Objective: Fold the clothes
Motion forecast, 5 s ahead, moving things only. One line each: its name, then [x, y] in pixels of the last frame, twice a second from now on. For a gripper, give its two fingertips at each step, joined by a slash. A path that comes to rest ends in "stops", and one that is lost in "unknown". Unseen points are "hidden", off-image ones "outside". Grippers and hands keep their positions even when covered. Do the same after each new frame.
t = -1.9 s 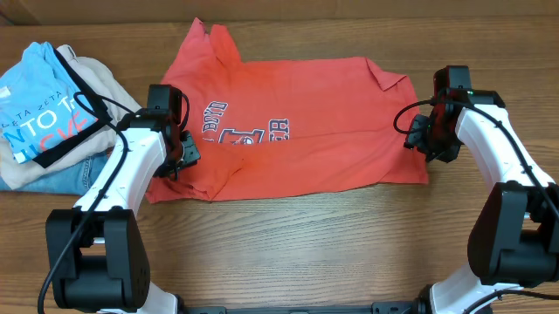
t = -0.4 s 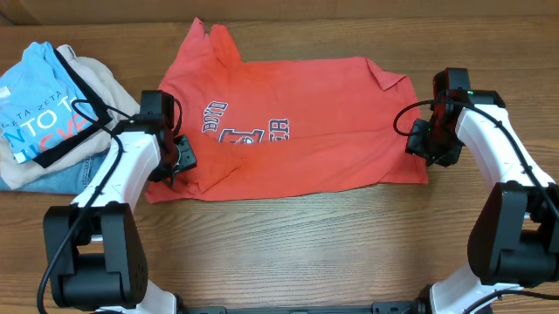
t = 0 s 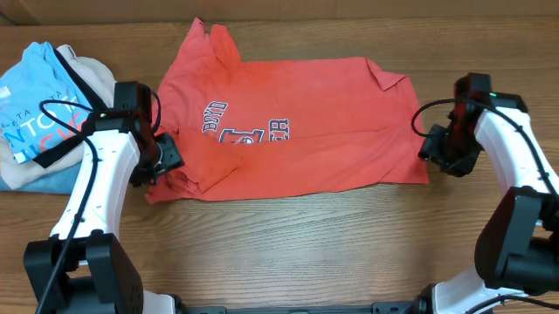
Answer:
red t-shirt: [279, 126] [279, 126] [279, 126] [280, 130] [280, 141] [282, 158] [282, 162] stops
robot's left gripper: [152, 178]/[176, 166] [158, 204]/[181, 192] [162, 199]/[179, 190] [169, 193]/[169, 193] [158, 217]/[158, 217] [149, 231]/[149, 231] [149, 234]/[149, 234] [131, 231]/[160, 213] [127, 174]/[162, 158] [139, 83]/[172, 76] [166, 52]/[189, 50]
robot's right gripper: [421, 161]/[442, 171] [410, 171]/[429, 182] [415, 175]/[422, 179] [425, 184]/[425, 184] [433, 201]/[433, 201] [439, 217]/[439, 217] [438, 225]/[438, 225] [442, 211]/[450, 216] [435, 171]/[452, 183] [404, 121]/[438, 129] [403, 125]/[437, 131]

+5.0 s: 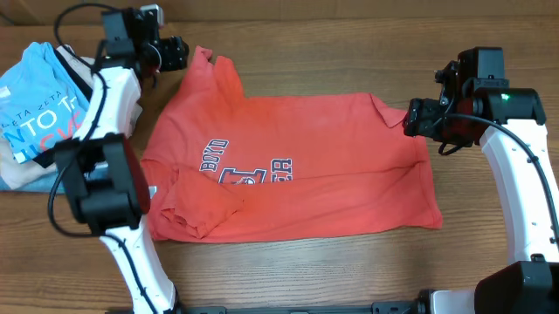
robot's left gripper: [166, 52]/[189, 50] [185, 65]/[200, 63] [193, 77]/[196, 76] [194, 76]/[195, 76] [193, 86]/[194, 86] [193, 87]/[194, 87] [192, 87]/[193, 87] [192, 88]/[193, 87] [192, 88]/[193, 87] [191, 91]/[191, 91] [167, 77]/[167, 77]
robot's right gripper: [403, 125]/[437, 131] [403, 128]/[436, 135] [405, 122]/[434, 128] [393, 117]/[418, 121] [380, 123]/[400, 123] [384, 121]/[402, 121] [387, 123]/[396, 123] [387, 125]/[399, 125] [389, 121]/[398, 121] [393, 122]/[393, 122] [411, 124]/[412, 124]

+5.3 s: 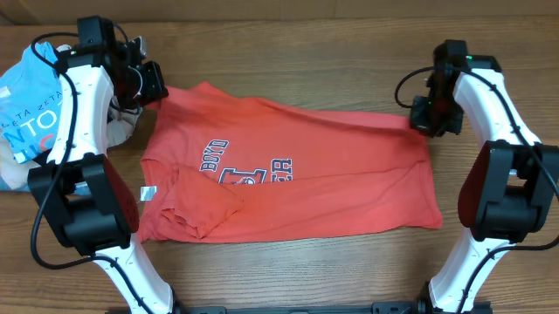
red t-shirt: [283, 170] [285, 180] [286, 187] [286, 190] stops
robot's left gripper: [166, 93]/[166, 93] [162, 121]/[162, 121] [159, 143]/[159, 143] [161, 159]/[161, 159] [167, 190]/[168, 190] [163, 204]/[163, 204] [158, 206]/[158, 206] [157, 207]/[158, 206] [157, 208]/[159, 207] [167, 191]/[167, 191] [170, 210]/[172, 209]
robot's right gripper: [423, 134]/[423, 134] [432, 150]/[433, 151] [438, 164]/[438, 164] [440, 166]/[441, 166] [439, 165]/[440, 165] [440, 167]/[441, 168] [439, 169]/[442, 170] [438, 168]/[444, 171] [436, 167]/[445, 170] stops

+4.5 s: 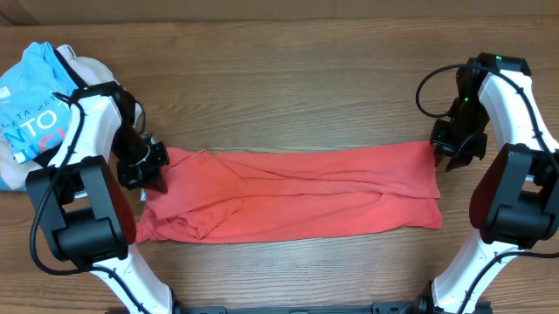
red t-shirt: [287, 193] [287, 192] [287, 191] [287, 191] [287, 191] [287, 191] [286, 191] [286, 191] [317, 184] [321, 181] [305, 183]
robot's left gripper: [167, 191]/[167, 191] [170, 210]/[172, 209] [161, 180]/[165, 178] [165, 201]/[169, 199] [167, 201]/[167, 201] [163, 188]/[164, 187] [163, 188]/[164, 187] [163, 188]/[164, 187] [157, 156]/[158, 155] stops
robot's right gripper: [436, 167]/[445, 170] [433, 167]/[444, 171] [436, 162]/[461, 177] [419, 184]/[443, 199] [412, 182]/[433, 197] [413, 179]/[434, 193] [407, 177]/[429, 187] [411, 183]/[412, 183] [458, 150]/[460, 151] [433, 157]/[435, 157] [359, 159]/[360, 159]

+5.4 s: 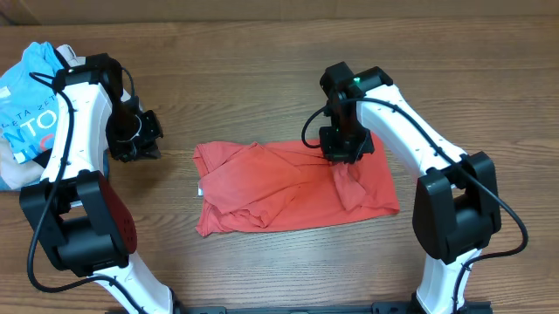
robot's right gripper: [332, 163]/[340, 163] [328, 163]/[341, 161] [340, 159]/[351, 157] [329, 149]/[341, 147] [329, 150]/[341, 149] [349, 172]/[362, 171] [342, 189]/[352, 189] [344, 193]/[355, 193] [324, 199]/[338, 198] [299, 210]/[308, 208] [316, 201]/[328, 198]

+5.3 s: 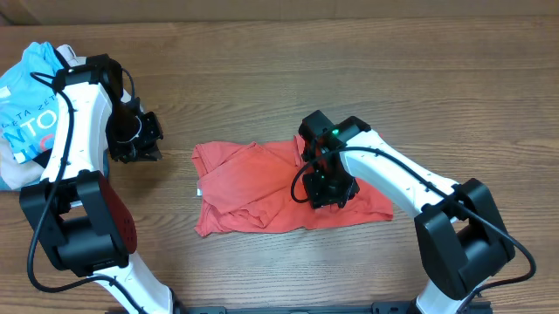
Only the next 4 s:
red t-shirt: [292, 184] [292, 184] [292, 185] [291, 186] [291, 186] [291, 186] [291, 186] [311, 179] [312, 179]
robot's left gripper: [158, 158]/[161, 157] [158, 158]/[161, 157] [158, 158]/[161, 157] [158, 158]/[162, 157] [157, 159]/[163, 157] [157, 160]/[163, 156] [157, 160]/[163, 157] [160, 161]/[172, 155] [198, 156]/[218, 151]
robot's right gripper: [313, 208]/[329, 204] [326, 214]/[326, 214] [323, 224]/[324, 224] [305, 224]/[314, 221] [330, 205]/[343, 202] [341, 177]/[358, 175] [347, 192]/[360, 192] [371, 174]/[384, 176] [370, 174]/[385, 176]

